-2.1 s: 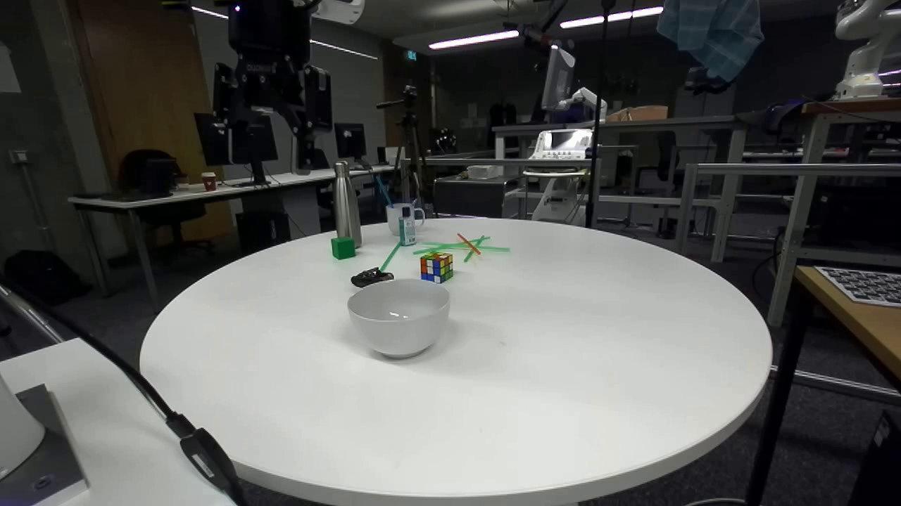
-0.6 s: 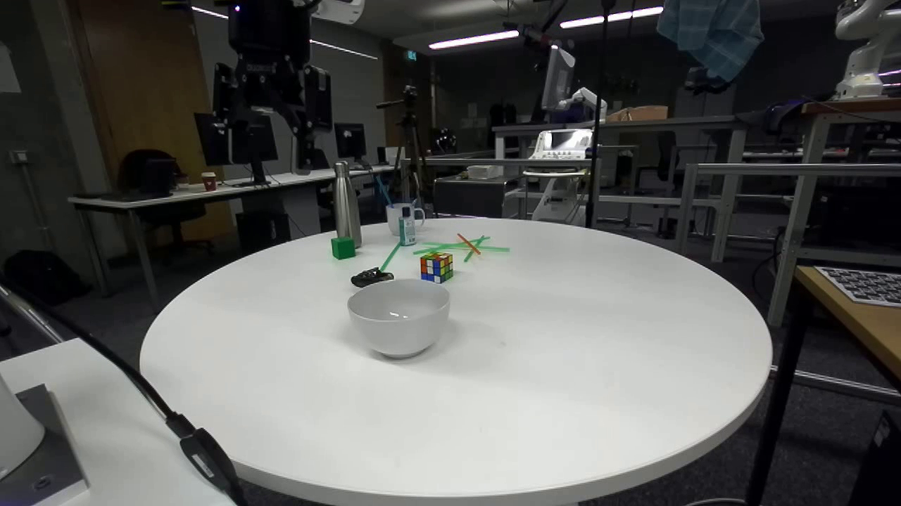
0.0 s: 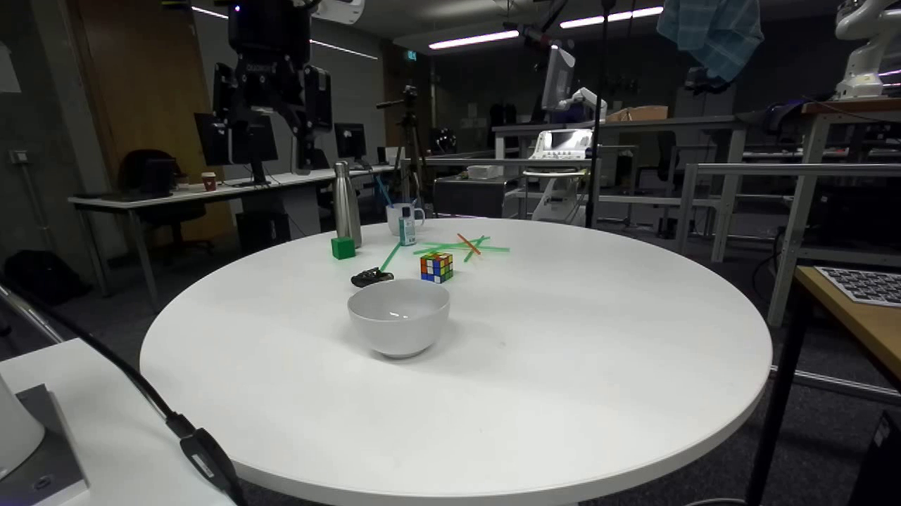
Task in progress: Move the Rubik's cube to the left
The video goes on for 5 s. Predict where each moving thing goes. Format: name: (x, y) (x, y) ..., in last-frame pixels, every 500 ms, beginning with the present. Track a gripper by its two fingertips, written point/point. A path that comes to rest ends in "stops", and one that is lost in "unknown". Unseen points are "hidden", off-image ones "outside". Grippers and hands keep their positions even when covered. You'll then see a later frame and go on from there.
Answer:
gripper: (301, 178)/(243, 168) (301, 178)/(243, 168) (301, 178)/(243, 168) (301, 178)/(243, 168) (301, 178)/(243, 168) (301, 178)/(243, 168) (301, 178)/(243, 168) (302, 177)/(244, 168) (323, 181)/(263, 177) (330, 193)/(265, 189) (338, 197)/(270, 195)

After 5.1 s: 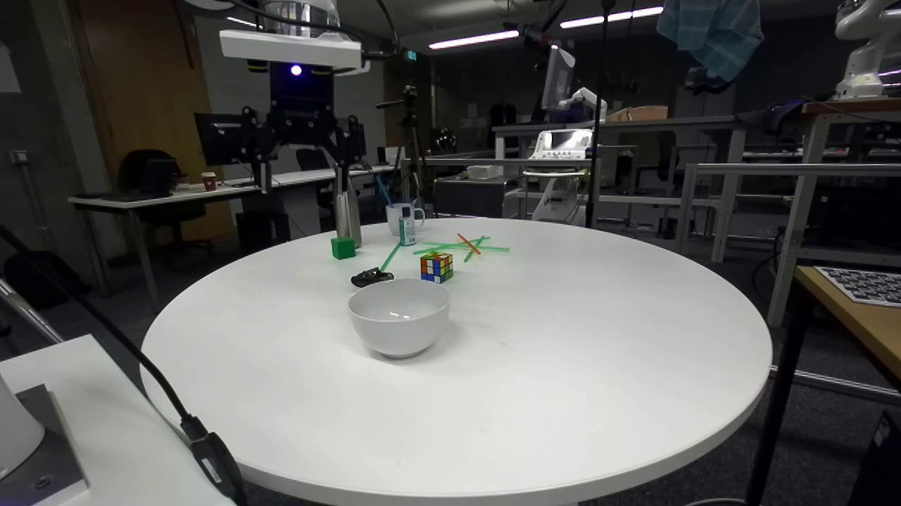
gripper: (339, 198)/(272, 195) (356, 205)/(296, 201) (374, 207)/(322, 204) (387, 205)/(341, 203) (395, 207)/(352, 205) (396, 207)/(353, 206) (418, 202)/(380, 211) (421, 200)/(388, 215) (425, 207)/(394, 221) (437, 218)/(409, 233) (441, 223)/(415, 238)

